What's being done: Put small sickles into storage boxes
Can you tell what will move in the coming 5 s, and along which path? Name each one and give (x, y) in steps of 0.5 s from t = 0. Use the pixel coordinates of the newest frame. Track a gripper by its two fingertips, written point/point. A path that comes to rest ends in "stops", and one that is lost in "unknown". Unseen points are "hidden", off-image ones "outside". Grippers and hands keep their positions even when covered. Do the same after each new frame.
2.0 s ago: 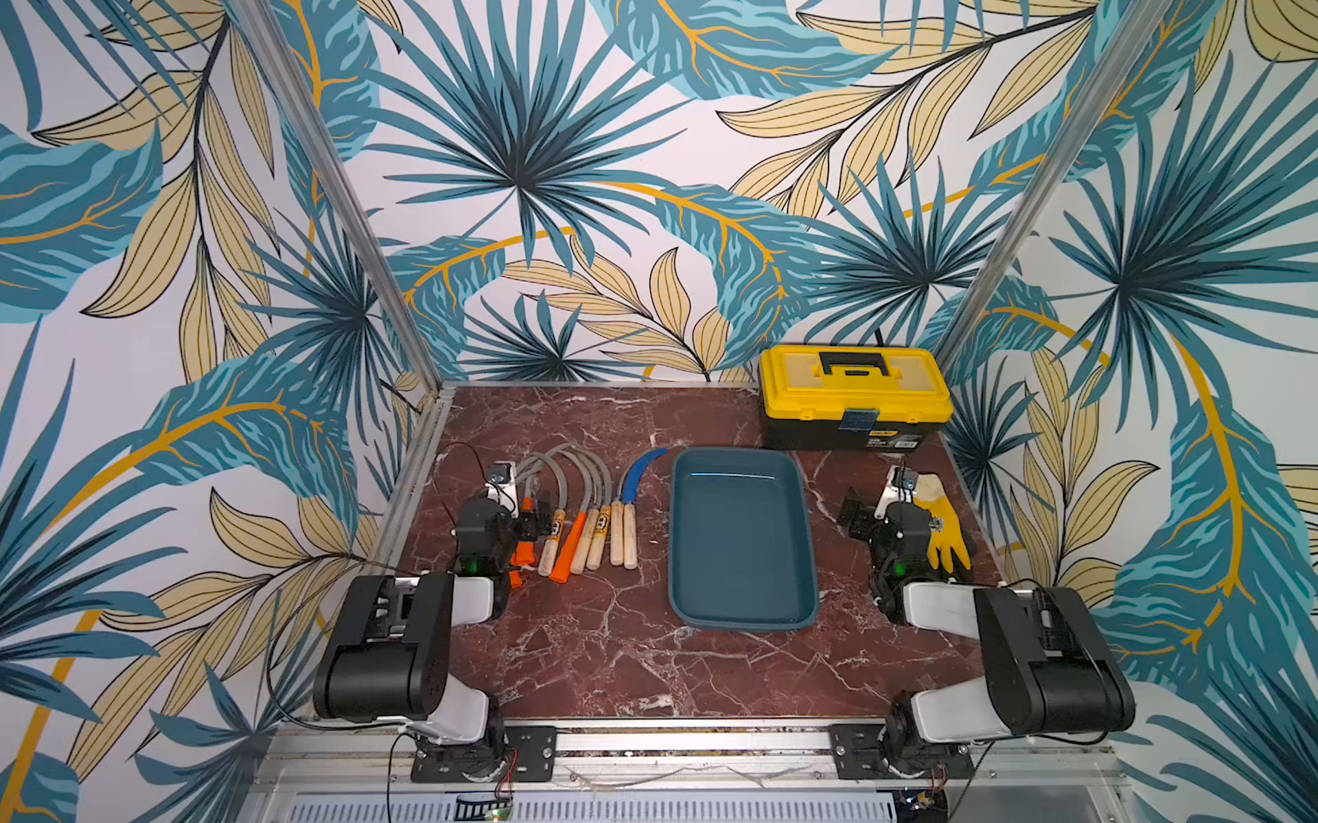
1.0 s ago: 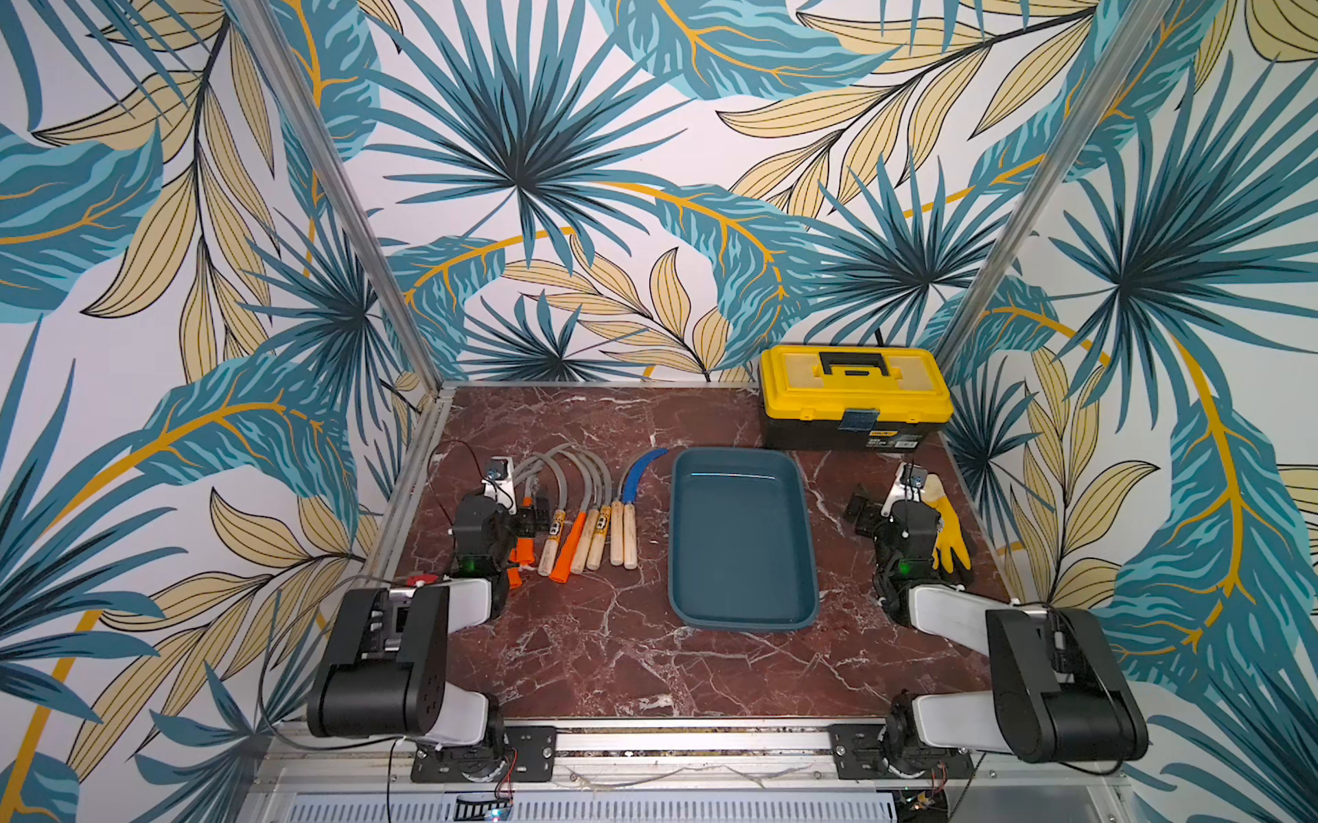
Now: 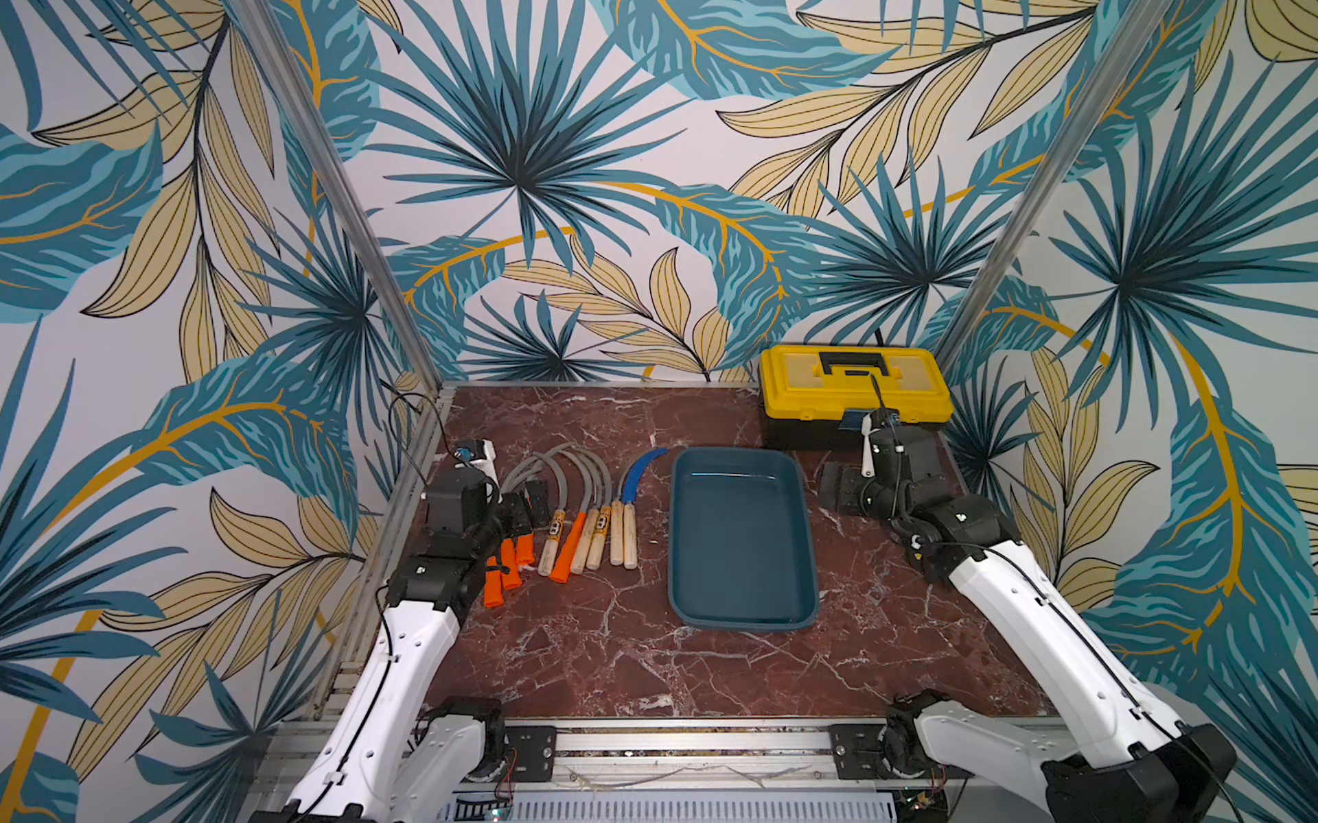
grey sickle with labelled wooden handle: (552, 512) (552, 512) (552, 512) (552, 512) (552, 512) (550, 512) (551, 510) (559, 502) (575, 497) (607, 501) (638, 505)
robot's left gripper: (491, 497)/(545, 485) (513, 532)/(565, 517) (515, 545)/(567, 531) (528, 530)/(560, 525) (539, 529)/(561, 526) (542, 532)/(560, 530) (548, 530)/(558, 529) (558, 514)/(568, 513) (568, 511)/(578, 510) (600, 514)/(610, 513) (638, 516)/(649, 516)
robot's right gripper: (820, 475)/(880, 481) (753, 502)/(814, 494) (682, 526)/(744, 507) (667, 523)/(730, 504) (667, 517)/(730, 497) (670, 510)/(733, 491) (673, 507)/(735, 489) (673, 509)/(735, 493) (680, 507)/(742, 492) (709, 504)/(772, 493) (729, 518)/(791, 508)

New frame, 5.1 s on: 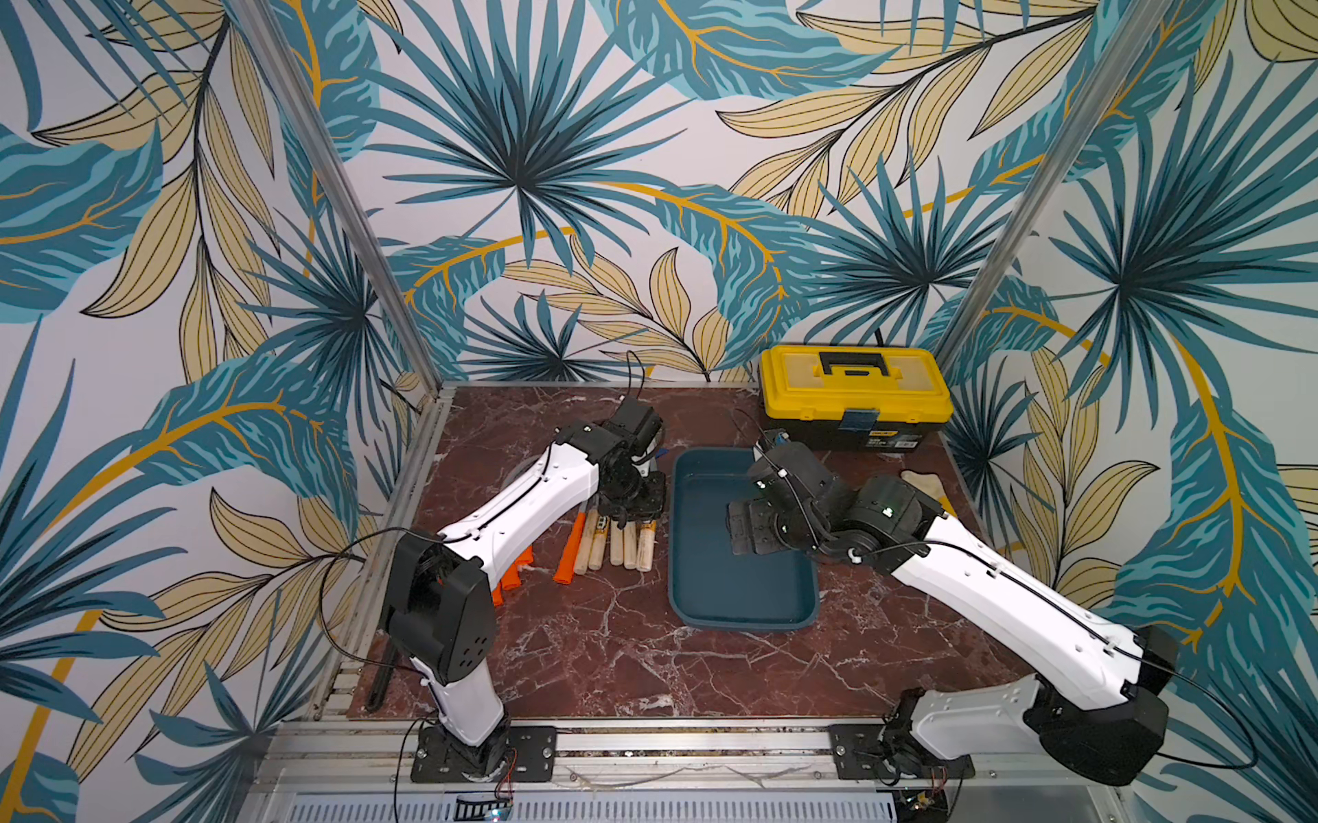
grey sickle with labelled wooden handle: (645, 506) (674, 520) (703, 534) (715, 541) stops
robot's left gripper: (647, 516)/(658, 515) (684, 530)/(695, 530) (711, 551)/(722, 552) (713, 561)/(724, 562) (715, 559)/(732, 561) (704, 553)/(754, 558) (704, 527)/(756, 532) (680, 500)/(733, 501) (635, 504)/(689, 502) (609, 519)/(656, 516) (621, 534)/(642, 533)
robot's right gripper: (728, 522)/(789, 512) (748, 534)/(809, 525) (765, 537)/(827, 534) (771, 541)/(832, 540) (778, 547)/(840, 547) (781, 550)/(843, 552) (772, 541)/(834, 543) (749, 526)/(808, 527) (723, 519)/(779, 519) (696, 528)/(752, 525) (692, 527)/(746, 524)

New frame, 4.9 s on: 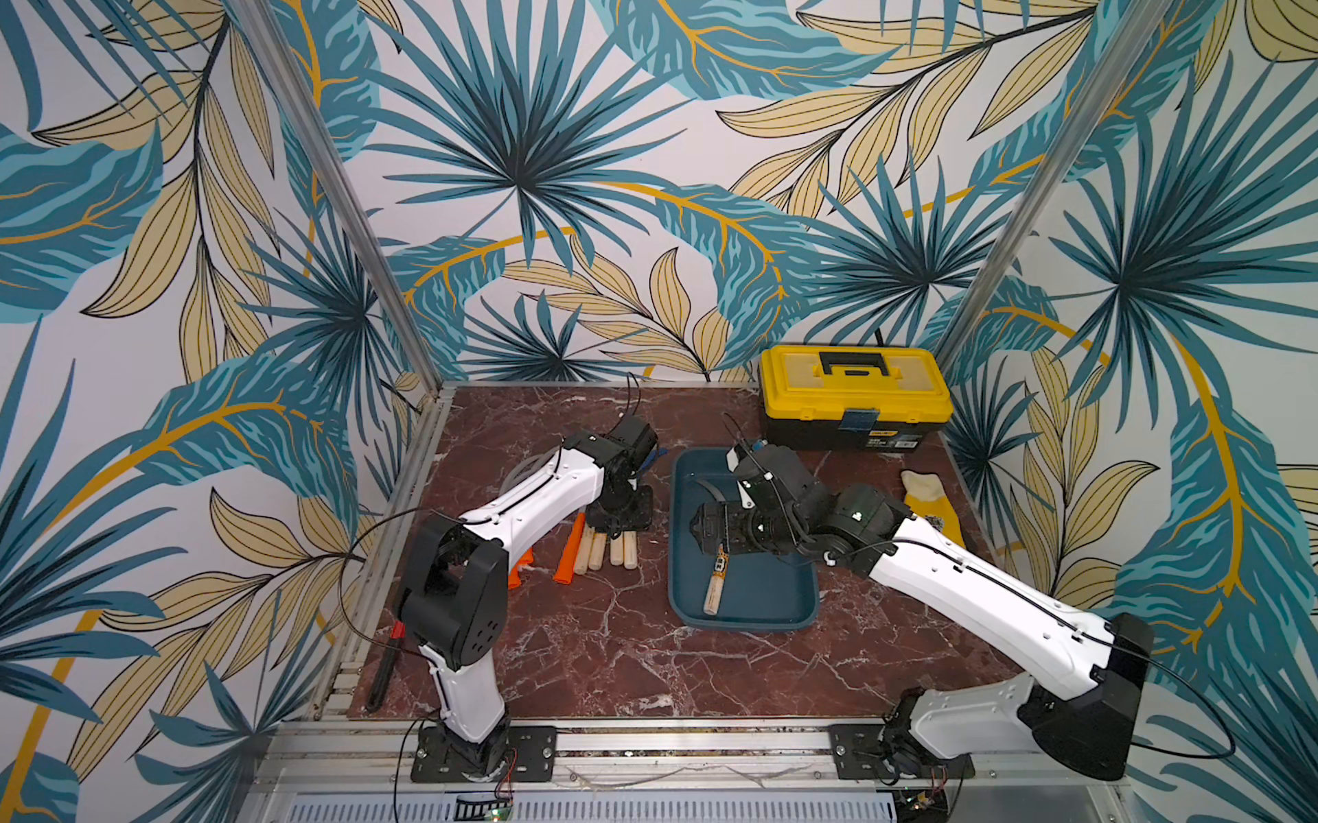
blue-bladed sickle with wooden handle: (636, 504) (636, 504) (638, 504) (639, 503) (640, 500) (640, 492) (640, 486) (657, 499) (675, 502) (690, 505) (701, 518)
robot's left gripper: (620, 529)/(643, 528) (625, 542)/(640, 542) (626, 547)/(642, 547) (629, 547)/(640, 547) (629, 542)/(641, 542) (625, 536)/(637, 535) (628, 534)/(640, 533) (646, 548)/(659, 548) (663, 550)/(676, 550) (679, 552)/(692, 552) (689, 560)/(702, 560)
robot's right gripper: (692, 527)/(747, 524) (692, 527)/(747, 522) (695, 528)/(751, 521) (699, 527)/(754, 520) (705, 526)/(761, 519) (711, 524)/(767, 520) (720, 527)/(777, 525) (733, 526)/(791, 525) (741, 530)/(799, 530) (747, 534)/(805, 535) (751, 538)/(810, 540)

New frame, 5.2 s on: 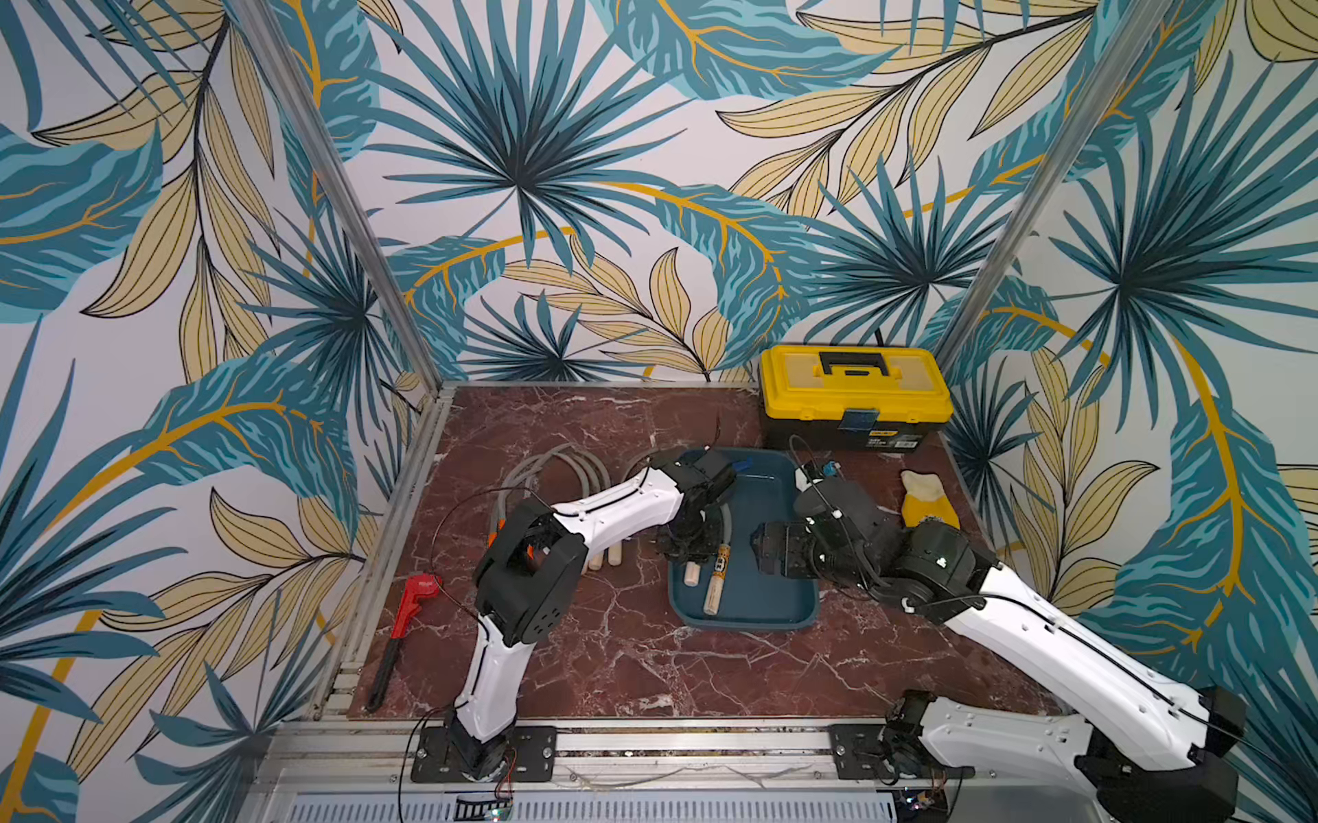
robot's left gripper: (690, 563)/(703, 564) (688, 571)/(705, 572) (695, 557)/(718, 559) (685, 532)/(737, 533) (656, 509)/(710, 506) (625, 516)/(678, 512) (608, 520)/(650, 516) (611, 537)/(635, 536) (611, 541)/(635, 541) stops
robot's right gripper: (752, 539)/(811, 540) (754, 538)/(814, 539) (754, 539)/(814, 541) (747, 536)/(806, 535) (722, 531)/(780, 525) (698, 537)/(755, 529) (677, 542)/(732, 533) stops

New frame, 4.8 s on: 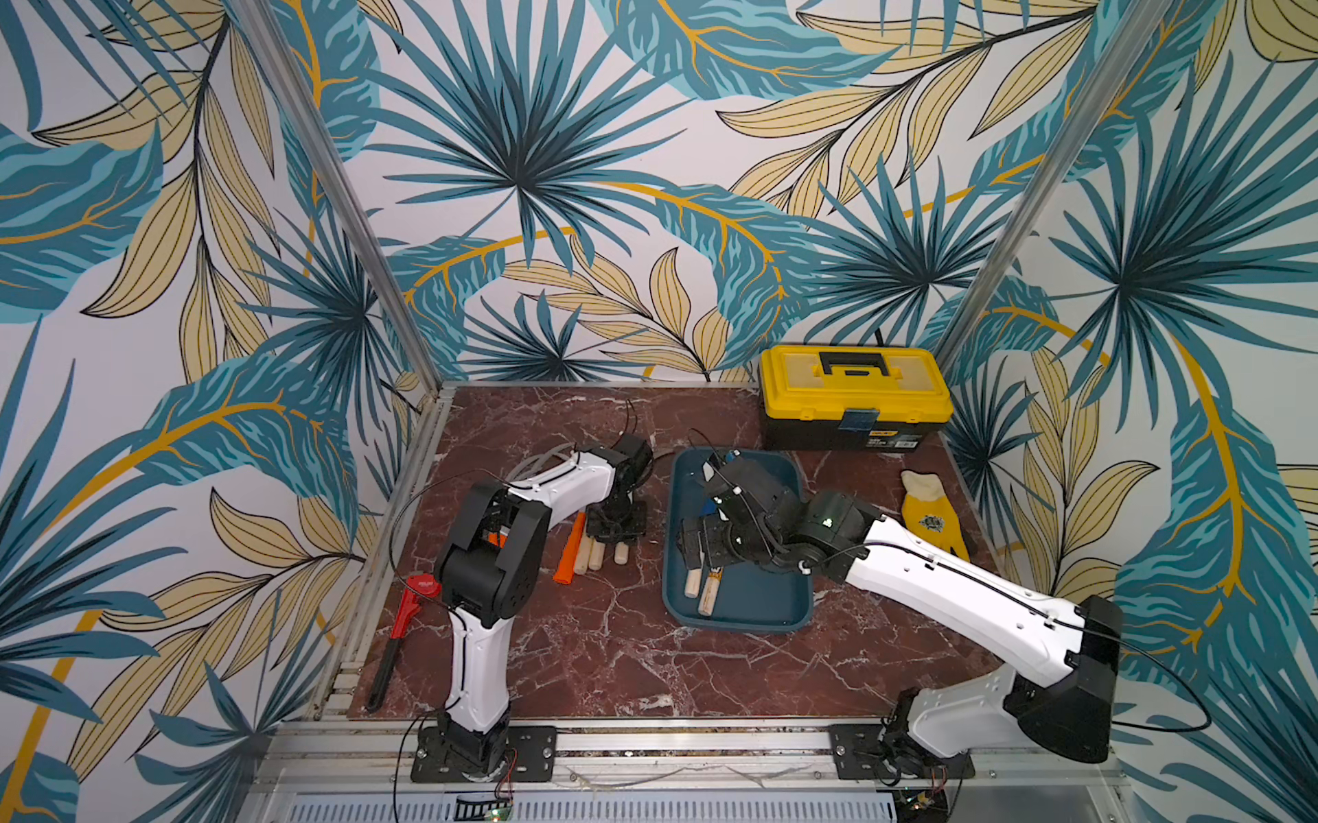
grey sickle with plain wooden handle: (628, 504) (632, 488) (636, 481) (665, 497) (686, 508) (695, 514) (698, 525) stops
robot's left gripper: (619, 544)/(630, 544) (622, 530)/(633, 530) (623, 523)/(634, 522) (652, 542)/(664, 542) (676, 560)/(687, 560) (682, 562)/(693, 563) (684, 564)/(695, 565) (681, 557)/(704, 560) (675, 548)/(726, 554) (678, 530)/(730, 535) (652, 532)/(705, 535)
robot's right gripper: (678, 540)/(734, 529) (679, 536)/(735, 526) (691, 529)/(749, 520) (717, 536)/(776, 529) (741, 547)/(800, 543) (752, 552)/(812, 550) (754, 553)/(814, 551) (752, 554)/(813, 551) (752, 553)/(812, 551) (744, 550)/(804, 548) (722, 546)/(780, 542)

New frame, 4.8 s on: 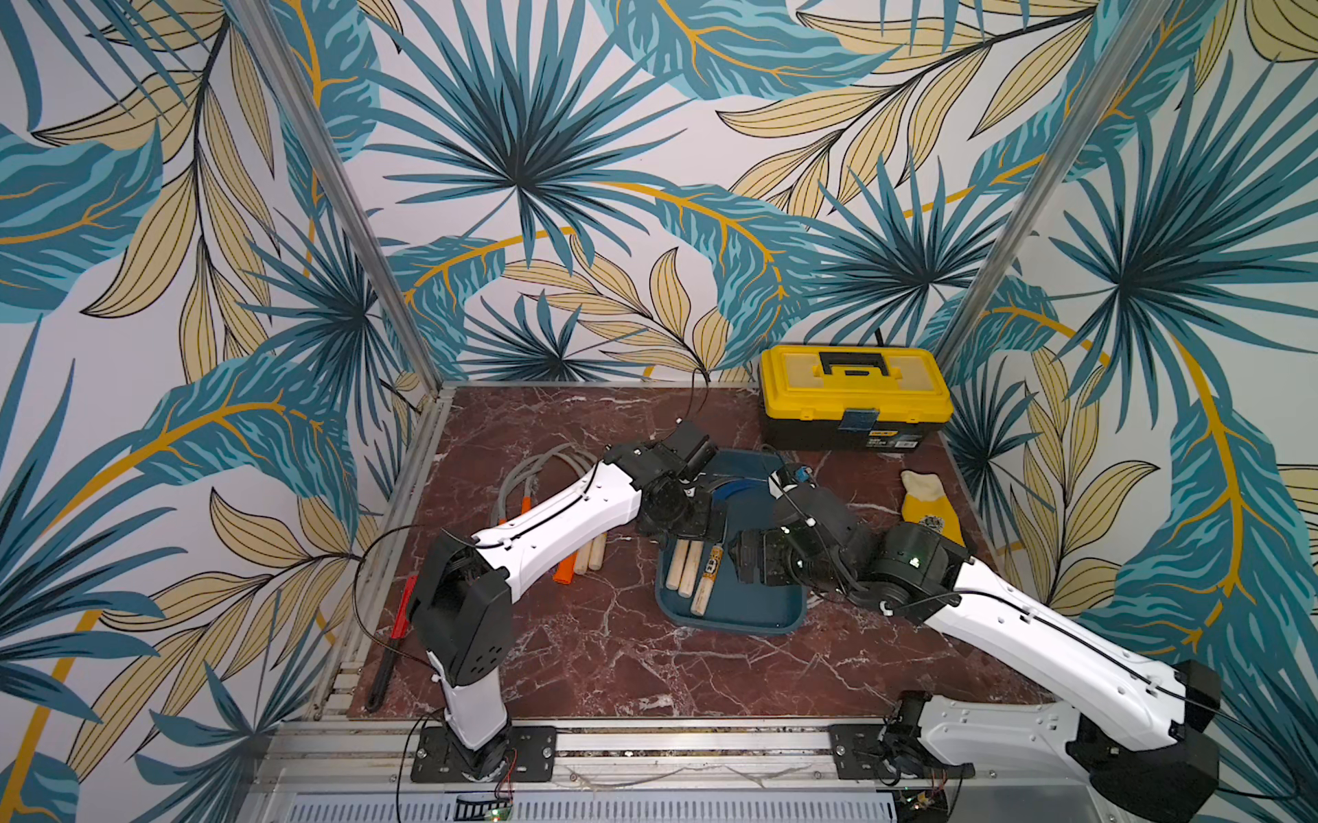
grey sickle with labelled wooden handle: (597, 506) (597, 506) (597, 506) (597, 506) (599, 506) (607, 505) (615, 501) (620, 491) (635, 489) (659, 495) (692, 511)
robot's left gripper: (666, 529)/(720, 533) (629, 539)/(682, 539) (596, 550)/(648, 548) (587, 551)/(624, 550) (592, 550)/(625, 549) (601, 552)/(621, 552) (612, 550)/(622, 549) (615, 541)/(625, 540) (629, 537)/(640, 537) (653, 549)/(664, 549) (684, 557)/(696, 558)
robot's right gripper: (730, 548)/(789, 545) (707, 545)/(764, 541) (683, 549)/(739, 544) (673, 550)/(728, 542) (675, 549)/(730, 537) (680, 548)/(735, 537) (681, 547)/(736, 536) (687, 542)/(743, 532) (703, 547)/(760, 541) (734, 554)/(792, 553) (771, 560)/(831, 563)

